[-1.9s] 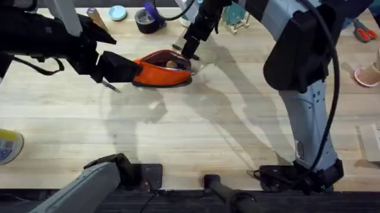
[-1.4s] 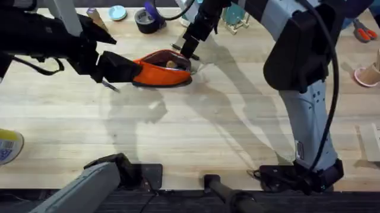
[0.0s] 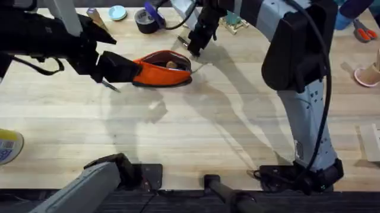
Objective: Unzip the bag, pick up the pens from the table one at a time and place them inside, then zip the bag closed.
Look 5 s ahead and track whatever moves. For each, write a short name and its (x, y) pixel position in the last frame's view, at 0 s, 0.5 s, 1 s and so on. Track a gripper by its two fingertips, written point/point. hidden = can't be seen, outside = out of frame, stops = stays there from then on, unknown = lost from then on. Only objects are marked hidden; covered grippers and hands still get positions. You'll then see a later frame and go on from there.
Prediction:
black pen: (189, 47) (195, 52) (203, 57) (212, 61) (212, 66) (199, 71) (199, 71) (199, 71) (199, 71) (199, 71) (201, 68)
robot's right gripper: (194, 52)/(194, 52) (199, 56)/(199, 56) (211, 25)/(211, 25) (226, 28)/(226, 28) (228, 23)/(228, 23) (229, 21)/(229, 21) (213, 37)/(236, 19) (206, 52)/(233, 43) (198, 67)/(221, 61) (193, 71)/(215, 64) (193, 72)/(215, 64)

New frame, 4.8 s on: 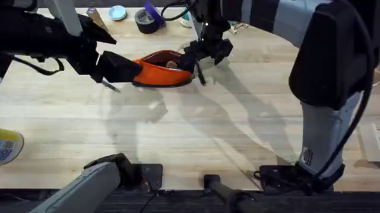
black pen: (199, 71) (202, 64) (205, 57) (216, 44) (223, 43) (208, 45) (187, 45) (178, 57) (176, 61) (173, 64) (171, 68)
robot's right gripper: (193, 70)/(215, 63) (196, 71)/(214, 65) (205, 68)/(205, 68) (222, 36)/(222, 36) (234, 43)/(234, 43) (211, 50)/(211, 50) (186, 45)/(186, 45) (177, 57)/(177, 57) (172, 65)/(172, 65) (169, 62)/(169, 61) (171, 74)/(168, 49)

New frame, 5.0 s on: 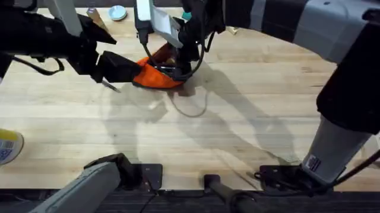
robot's left gripper: (117, 42)/(140, 64) (117, 42)/(140, 64) (116, 41)/(140, 63) (86, 29)/(118, 42) (79, 38)/(112, 48) (74, 44)/(104, 46) (74, 79)/(97, 61) (89, 90)/(104, 69) (94, 93)/(110, 74) (104, 78)/(105, 78) (104, 78)/(104, 78)
robot's right gripper: (171, 74)/(168, 49) (170, 72)/(170, 47) (170, 55)/(178, 26) (190, 42)/(206, 15) (206, 50)/(224, 23) (211, 49)/(232, 21) stops

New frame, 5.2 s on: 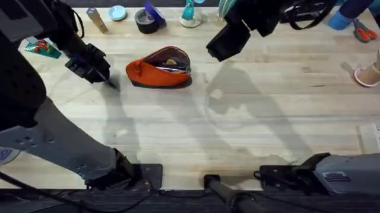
black pen: (104, 78) (92, 68) (81, 67) (104, 49) (134, 37) (158, 30) (165, 39) (167, 50) (169, 60) (169, 63) (170, 65)
robot's left gripper: (103, 78)/(103, 78) (89, 64)/(89, 64) (75, 57)/(76, 57) (104, 44)/(105, 44) (130, 32)/(130, 32) (161, 26)/(161, 26) (168, 38)/(168, 38) (169, 50)/(169, 50) (171, 55)/(171, 55) (171, 55)/(171, 55) (168, 45)/(175, 66)

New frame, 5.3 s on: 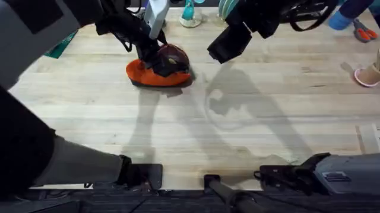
robot's left gripper: (168, 44)/(176, 67) (164, 26)/(175, 53) (151, 28)/(167, 56) (114, 33)/(140, 56) (99, 28)/(126, 51) (99, 37)/(120, 57) (82, 37)/(104, 60) (82, 41)/(102, 62) stops
robot's right gripper: (212, 51)/(233, 24) (212, 51)/(233, 24) (212, 51)/(233, 24) (212, 51)/(233, 24) (212, 51)/(233, 24) (212, 51)/(233, 24) (212, 51)/(233, 24) (202, 41)/(229, 21) (165, 48)/(199, 33) (147, 63)/(183, 55) (134, 67)/(170, 61)

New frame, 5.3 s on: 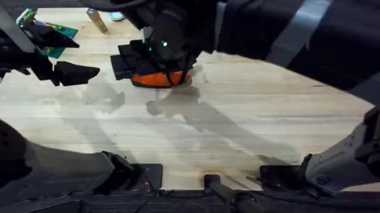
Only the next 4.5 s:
robot's right gripper: (133, 73)/(167, 69) (128, 77)/(161, 73) (126, 77)/(155, 73) (128, 77)/(154, 74) (125, 68)/(150, 65) (128, 70)/(147, 67) (131, 70)/(146, 68) (136, 66)/(138, 66) (137, 66)/(137, 66) (134, 59)/(134, 59)

